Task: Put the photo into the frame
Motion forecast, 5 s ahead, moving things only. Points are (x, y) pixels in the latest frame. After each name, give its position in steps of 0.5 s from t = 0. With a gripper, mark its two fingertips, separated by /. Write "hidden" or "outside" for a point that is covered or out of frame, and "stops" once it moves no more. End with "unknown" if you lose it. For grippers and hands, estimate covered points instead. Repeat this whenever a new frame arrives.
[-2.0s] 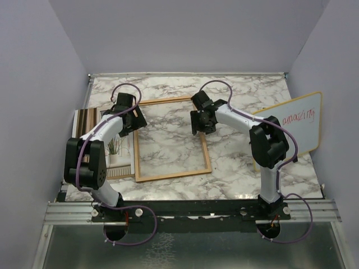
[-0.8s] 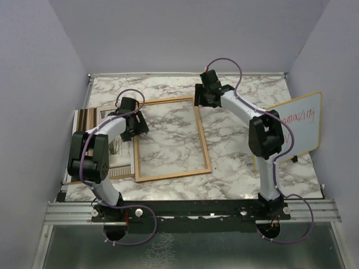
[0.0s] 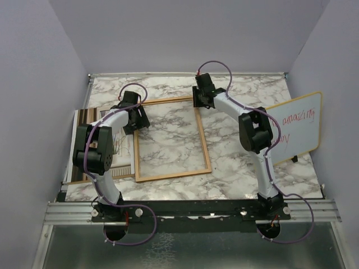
wooden picture frame: (169, 137) (169, 137) (170, 137) (172, 137) (182, 136) (184, 136) stops
plant photo with white back: (103, 142) (103, 142) (103, 142) (103, 142) (103, 142) (103, 142) (103, 142) (104, 141) (109, 142) stops
robot's left gripper: (135, 132)/(147, 127) (136, 132)/(148, 127) (136, 132)/(149, 127) (138, 132)/(150, 127) (149, 131)/(159, 126) (125, 123)/(138, 117) (114, 149)/(128, 140) (120, 153)/(132, 143) (128, 153)/(138, 143) (119, 150)/(131, 140) (119, 159)/(130, 150)
robot's right gripper: (194, 105)/(200, 104) (193, 108)/(199, 106) (194, 109)/(203, 107) (197, 104)/(205, 102) (200, 107)/(209, 107) (182, 122)/(190, 124) (157, 140)/(164, 141) (155, 142)/(162, 144) (149, 158)/(154, 158) (140, 163)/(147, 163) (140, 163)/(148, 164)

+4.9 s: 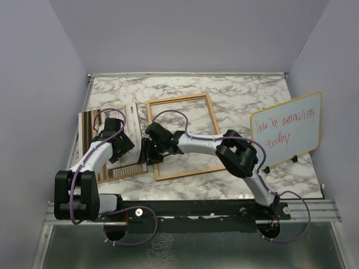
plant photo with white back: (110, 142) (110, 142) (110, 142) (110, 142) (109, 142) (109, 142) (110, 141) (109, 140) (106, 137) (101, 135) (113, 142)
robot's left gripper: (118, 158)/(130, 148) (119, 158)/(130, 149) (119, 157)/(130, 149) (119, 157)/(130, 149) (120, 157)/(130, 149) (120, 157)/(130, 149) (120, 157)/(129, 150) (119, 157)/(129, 150) (118, 150)/(127, 143) (110, 139)/(122, 130) (117, 129)/(132, 121)
robot's right gripper: (139, 163)/(148, 164) (142, 164)/(148, 164) (143, 163)/(148, 164) (141, 165)/(147, 166) (140, 167)/(144, 167) (139, 167)/(144, 167) (139, 169)/(143, 170) (135, 162)/(139, 163) (132, 156)/(135, 157) (129, 152)/(129, 152) (139, 143)/(139, 143)

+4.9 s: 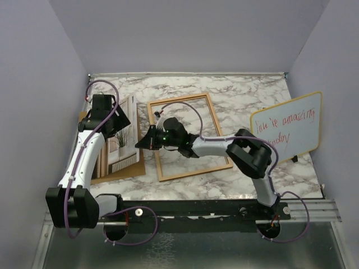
plant photo with white back: (110, 140) (125, 150) (129, 157) (130, 159) (130, 159) (130, 156) (136, 139) (162, 119) (186, 115) (182, 141) (184, 137)
robot's left gripper: (113, 131)/(127, 123) (130, 123)/(145, 116) (142, 130)/(160, 126) (138, 132)/(156, 130) (144, 133)/(151, 132) (147, 132)/(147, 132) (146, 107)/(146, 107) (171, 82)/(171, 82) (161, 95)/(161, 95) (158, 123)/(158, 123) (158, 119)/(158, 119)
robot's right gripper: (137, 146)/(137, 146) (154, 154)/(154, 154) (157, 160)/(157, 160) (155, 164)/(155, 164) (155, 164)/(155, 164) (154, 165)/(158, 163) (172, 137)/(184, 135) (210, 112)/(225, 116) (220, 114)/(234, 118) (218, 121)/(232, 125) (212, 126)/(225, 129)

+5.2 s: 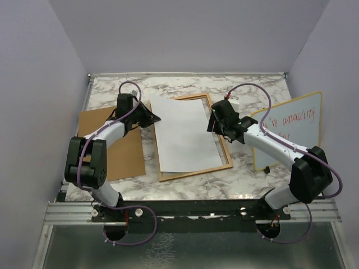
robot's left gripper: (160, 118)/(160, 118) (167, 122)/(167, 122) (168, 118)/(168, 118) (163, 117)/(163, 117) (165, 120)/(165, 120) (166, 121)/(168, 118) (157, 124)/(168, 115) (141, 125)/(155, 117) (90, 126)/(107, 117) (81, 152)/(96, 140) (90, 154)/(103, 140)
robot's right gripper: (211, 126)/(225, 129) (210, 128)/(223, 131) (210, 129)/(223, 132) (210, 130)/(223, 132) (210, 130)/(223, 133) (210, 130)/(223, 133) (210, 131)/(223, 134) (202, 131)/(214, 134) (175, 138)/(184, 140) (141, 148)/(152, 150) (142, 154)/(153, 155)

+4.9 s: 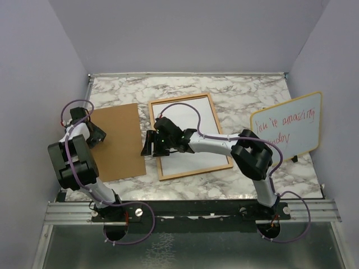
wooden picture frame: (187, 134) (187, 134) (187, 134) (187, 134) (187, 134) (187, 134) (187, 134) (188, 134) (189, 134) (196, 132) (196, 132)
plant photo with white back: (188, 135) (188, 135) (188, 135) (188, 135) (188, 135) (188, 135) (188, 135) (188, 135) (189, 135) (196, 132) (196, 132)
brown backing board: (111, 143) (111, 143) (111, 143) (111, 143) (111, 143) (111, 142) (111, 142) (112, 140) (116, 135) (128, 134) (128, 134)
robot's left gripper: (90, 154)/(103, 141) (101, 146)/(111, 132) (74, 143)/(89, 129) (72, 143)/(87, 131) (75, 148)/(90, 137) (76, 151)/(91, 138) (79, 150)/(93, 137) (84, 149)/(95, 137) (89, 146)/(98, 135) (98, 145)/(106, 132) (94, 152)/(105, 137)
robot's right gripper: (142, 155)/(153, 156) (142, 155)/(153, 156) (142, 157)/(153, 157) (142, 156)/(152, 157) (141, 157)/(151, 157) (142, 157)/(152, 158) (143, 156)/(153, 156) (139, 155)/(149, 156) (140, 154)/(149, 155) (134, 139)/(144, 140) (146, 150)/(158, 150)

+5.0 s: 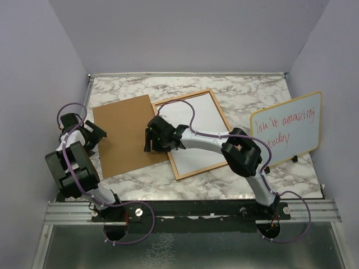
brown backing board: (128, 134) (129, 134) (126, 134) (127, 132) (131, 127) (143, 130) (146, 131) (146, 131) (146, 131) (147, 128) (149, 123)
robot's left gripper: (94, 152)/(105, 137) (94, 152)/(105, 137) (96, 151)/(106, 138) (97, 148)/(106, 137) (104, 148)/(113, 137) (118, 149)/(127, 139) (118, 150)/(129, 138) (118, 151)/(130, 139) (118, 150)/(129, 139) (119, 149)/(130, 138) (122, 151)/(133, 139)
robot's right gripper: (146, 150)/(158, 150) (155, 141)/(168, 141) (149, 142)/(161, 142) (147, 141)/(159, 141) (148, 127)/(160, 128) (168, 135)/(180, 137) (173, 134)/(185, 135) (170, 140)/(181, 141) (173, 142)/(180, 144) (166, 139)/(170, 141) (170, 137)/(170, 137)

